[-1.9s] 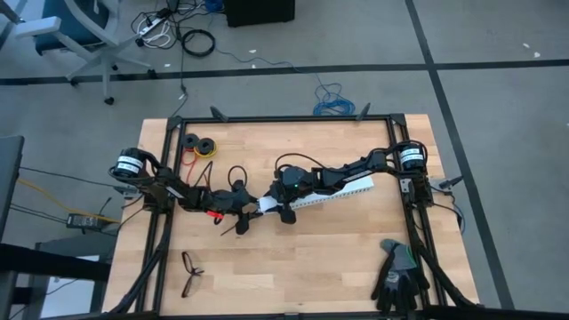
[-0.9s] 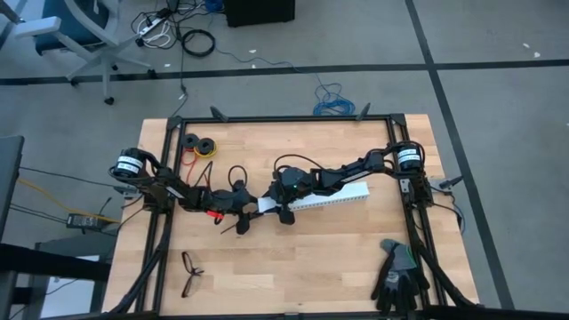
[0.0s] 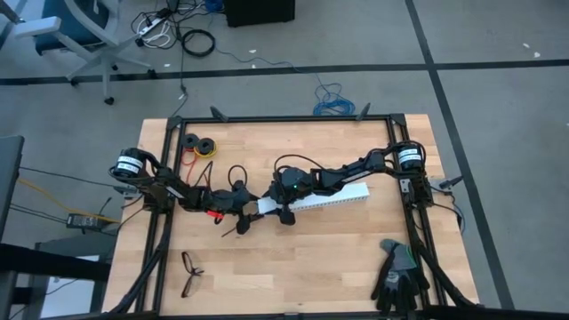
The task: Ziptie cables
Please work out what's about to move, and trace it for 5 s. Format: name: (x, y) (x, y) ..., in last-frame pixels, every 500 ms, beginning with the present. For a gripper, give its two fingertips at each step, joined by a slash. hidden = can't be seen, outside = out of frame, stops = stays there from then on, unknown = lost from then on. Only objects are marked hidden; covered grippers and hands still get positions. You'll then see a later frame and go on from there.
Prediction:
robot's left gripper: (261, 200)/(264, 216) (260, 195)/(263, 212) (254, 189)/(255, 198) (252, 192)/(252, 192) (239, 189)/(239, 189) (239, 189)/(239, 189) (238, 187)/(238, 187) (236, 184)/(236, 184) (225, 180)/(225, 180) (220, 179)/(220, 179) (220, 176)/(220, 176)
robot's right gripper: (265, 213)/(262, 197) (279, 194)/(279, 179) (289, 190)/(289, 188) (296, 192)/(296, 192) (309, 189)/(309, 189) (327, 182)/(327, 182) (337, 179)/(337, 179) (341, 181)/(341, 181) (353, 177)/(353, 177) stops

